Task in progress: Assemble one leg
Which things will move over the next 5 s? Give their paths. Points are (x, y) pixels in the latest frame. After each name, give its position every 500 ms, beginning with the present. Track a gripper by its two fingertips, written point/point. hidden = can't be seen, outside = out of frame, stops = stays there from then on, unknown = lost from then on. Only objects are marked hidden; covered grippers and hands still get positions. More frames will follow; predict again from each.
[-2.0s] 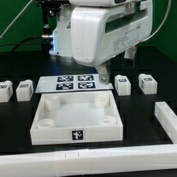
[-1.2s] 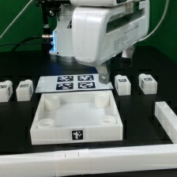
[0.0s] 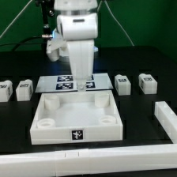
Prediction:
white square tabletop: (77, 118) (77, 118) (77, 118) (82, 120) (106, 124) (125, 127) stops
gripper: (82, 89)/(79, 78) (75, 105)/(74, 92) (75, 99)/(74, 97) (75, 99)/(74, 97) (92, 101)/(91, 100) (115, 108)/(115, 106) (115, 108)/(114, 107) (116, 114)/(112, 101) (116, 115)/(112, 101) (119, 93)/(120, 82) (136, 85)/(154, 75)

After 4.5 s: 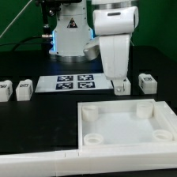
white table leg with tags: (148, 84) (148, 84) (148, 84) (148, 84) (148, 84) (148, 84) (148, 84) (148, 84) (149, 84) (150, 83) (151, 79)
gripper: (119, 93)/(120, 82) (136, 85)/(154, 75) (139, 82)/(166, 75) (145, 80)/(172, 74) (145, 80)/(172, 76) (142, 82)/(169, 79) (141, 82)/(166, 79) (140, 84)/(165, 81) (147, 84)/(159, 82) stops

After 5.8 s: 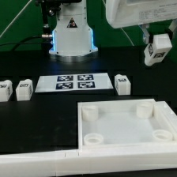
white table leg with tags: (158, 50) (161, 56) (160, 58) (164, 61) (166, 80) (167, 99) (166, 110) (166, 115) stops
gripper: (151, 43)/(165, 41) (153, 47)/(167, 44) (150, 43)/(165, 41) (153, 46)/(170, 44) (149, 61)/(168, 58) (154, 88)/(171, 85) (157, 96)/(173, 92) (157, 103)/(173, 99) (157, 104)/(174, 100) (147, 106)/outside (147, 106)/outside

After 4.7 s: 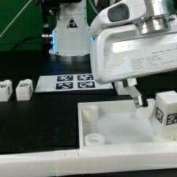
gripper: (147, 106)/outside (148, 104)/outside (155, 100)/outside (151, 108)/outside (155, 108)/outside (161, 105)/outside (160, 104)/outside (160, 102)/outside (165, 100)/(174, 107) (163, 99)/outside (154, 102)/outside

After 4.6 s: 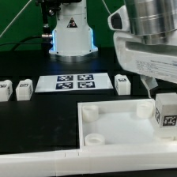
white table leg with tags: (166, 117) (166, 117) (167, 117) (167, 116) (165, 117) (164, 117) (164, 117) (165, 117) (165, 117) (162, 116) (165, 116)
gripper: (162, 99)/outside (153, 103)/outside (151, 108)/outside (162, 106)/outside (160, 105)/(171, 110) (159, 104)/(171, 111) (151, 106)/outside (148, 113)/outside (157, 112)/outside (153, 109)/(169, 110) (161, 106)/(169, 110)

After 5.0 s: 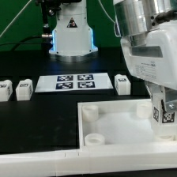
gripper: (161, 106)/(169, 110) (151, 107)/outside (146, 111)/outside (154, 116)/outside (156, 114)/(175, 114) (162, 112)/(173, 117) (162, 110)/(174, 119) (151, 113)/outside (147, 116)/outside (154, 115)/outside (157, 113)/(174, 116)

